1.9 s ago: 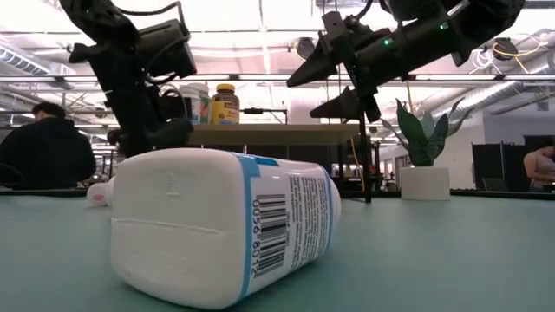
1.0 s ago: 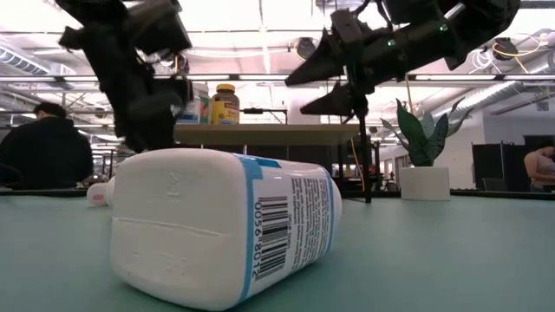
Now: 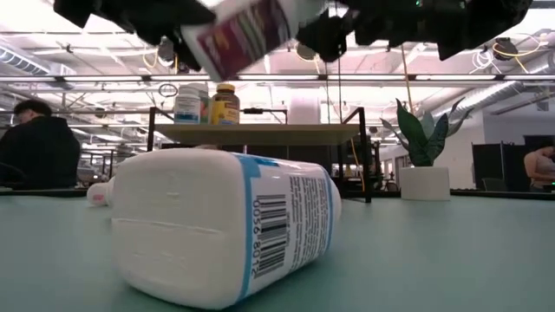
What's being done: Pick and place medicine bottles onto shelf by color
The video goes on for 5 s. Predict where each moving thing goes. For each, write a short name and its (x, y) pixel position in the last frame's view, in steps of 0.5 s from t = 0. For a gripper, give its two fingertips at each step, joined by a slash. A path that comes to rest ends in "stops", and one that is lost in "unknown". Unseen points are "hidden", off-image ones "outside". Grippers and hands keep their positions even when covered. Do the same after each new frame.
white bottle with maroon label: (250, 31) (250, 25) (251, 25) (250, 53) (248, 47) (244, 35) (238, 66) (233, 90) (227, 98) (221, 98) (221, 98)
robot's left gripper: (239, 53)/(215, 24) (241, 44)/(215, 11) (242, 47)/(219, 13) (233, 88)/(228, 66) (175, 61)/(174, 35) (153, 60)/(158, 45) (147, 71)/(153, 60) (147, 71)/(153, 59) (148, 71)/(153, 59) (141, 78)/(146, 69) (138, 81)/(144, 71)
robot's right gripper: outside/(278, 27) outside outside (282, 17)/(284, 30) (265, 10)/(273, 18) (246, 18)/(255, 25) (241, 44)/(251, 51) (235, 68)/(245, 75) (231, 72)/(243, 80) (240, 61)/(253, 70) (233, 120)/(244, 124)

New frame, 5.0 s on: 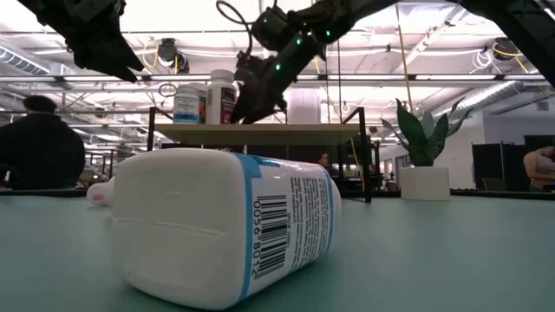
small white bottle with pink markings: (100, 194) (100, 194) (100, 194) (100, 194) (100, 194) (97, 194) (93, 194) (92, 193) (116, 179) (153, 119) (170, 100)
robot's left gripper: (138, 81)/(144, 71) (138, 82)/(145, 72) (146, 89)/(154, 79) (159, 112)/(167, 108) (128, 147)/(141, 142) (109, 176)/(125, 175) (99, 194)/(114, 198) (101, 198)/(107, 200) (134, 180)/(134, 180) (175, 121)/(161, 120) (175, 97)/(160, 105)
robot's right gripper: (233, 120)/(244, 124) (231, 80)/(241, 83) (266, 53)/(272, 62) (294, 42)/(286, 53) (287, 47)/(287, 62) (286, 50)/(287, 64) (283, 81)/(285, 89) (243, 105)/(248, 105) (240, 97)/(244, 109) (238, 52)/(235, 78) (195, 76)/(198, 110)

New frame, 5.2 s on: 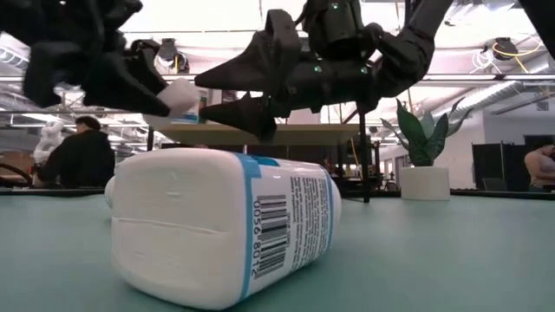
small white bottle with pink markings: (172, 103) (184, 109) (186, 107) (184, 106) (187, 99) (201, 85) (228, 53) (231, 21) (234, 9) (234, 22) hidden
robot's left gripper: (182, 106)/(170, 114) (193, 114)/(187, 116) (196, 109)/(190, 111) (196, 110)/(189, 111) (199, 103)/(195, 100) (202, 100)/(190, 96) (210, 75)/(198, 74) (229, 31)/(221, 37) (237, 19)/(233, 30) (231, 5)/(234, 5) outside
robot's right gripper: (194, 82)/(199, 113) (189, 78)/(202, 86) (181, 82)/(192, 92) (184, 89)/(190, 94) (184, 77)/(189, 87) (203, 67)/(204, 84) (237, 31)/(232, 51) (240, 10)/(231, 34) (241, 9)/(233, 33) (243, 24)/(235, 47) (246, 12)/(237, 36)

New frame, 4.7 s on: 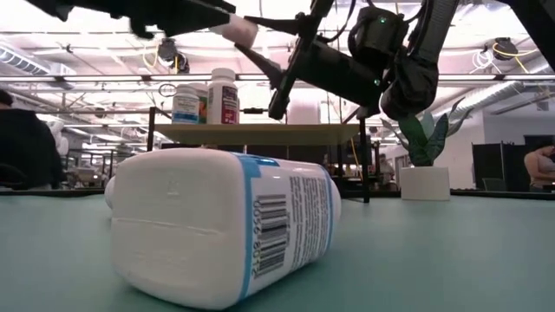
small white bottle with pink markings: (233, 29) hidden (274, 1) (293, 5) (300, 7) (294, 9) (288, 11) (283, 13) (282, 13) (280, 19) (281, 19)
robot's left gripper: (236, 12)/(231, 20) outside (242, 15)/outside (276, 38)/(284, 11) (289, 29)/outside (286, 35)/(296, 4) (288, 26)/(294, 26) (289, 29)/(293, 29) (289, 19)/(294, 14) (289, 0)/outside (288, 22)/(294, 15)
robot's right gripper: (244, 21)/(236, 44) outside/(242, 10) outside/(272, 2) (286, 29)/(296, 21) (286, 28)/(296, 21) (281, 25)/(290, 18) (269, 34)/(274, 36) (267, 35)/(272, 38) (267, 36)/(272, 38) (267, 44)/(271, 46) (267, 43)/(271, 46)

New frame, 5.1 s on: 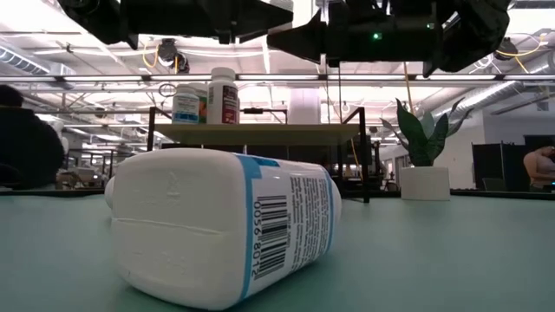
small white bottle with pink markings: (281, 19) (281, 19) (280, 30) (277, 41) (273, 51) (273, 57) (274, 60) stops
robot's left gripper: (288, 23)/(294, 17) (290, 26)/(292, 23) (289, 33)/(292, 30) (283, 43)/(289, 41) (277, 55)/(284, 55) (277, 59)/(284, 58) (283, 62)/(287, 60) stops
robot's right gripper: (267, 42)/(271, 45) (267, 36)/(272, 42) (267, 48)/(273, 55) (267, 68)/(272, 80) (283, 68)/(287, 79) (287, 18)/(289, 29) (278, 34)/(278, 50) (276, 35)/(276, 51) (276, 32)/(277, 47) (273, 39)/(274, 49) (273, 46)/(274, 53)

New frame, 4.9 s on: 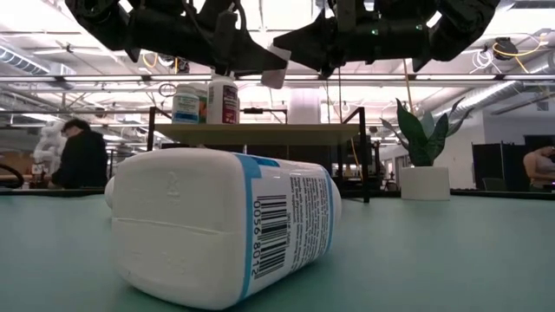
small white bottle with pink markings: (276, 66) (274, 54) (273, 43) (269, 82) (260, 111) (258, 115) stops
robot's left gripper: (283, 67)/(287, 64) (277, 72)/(287, 67) (236, 50)/(243, 43) (186, 28)/(193, 20) (183, 24)/(190, 17) (184, 21)/(190, 14) (184, 19)/(192, 12) (185, 17)/(192, 10) (184, 21)/(191, 15) stops
robot's right gripper: (273, 45)/(274, 52) (272, 46)/(273, 53) (270, 25)/(272, 31) (267, 61)/(272, 65) (253, 98)/(259, 102) (254, 105)/(259, 109) (250, 108)/(256, 112) (248, 107)/(258, 114) (258, 83)/(265, 92) (276, 63)/(284, 70) (302, 62)/(300, 76)

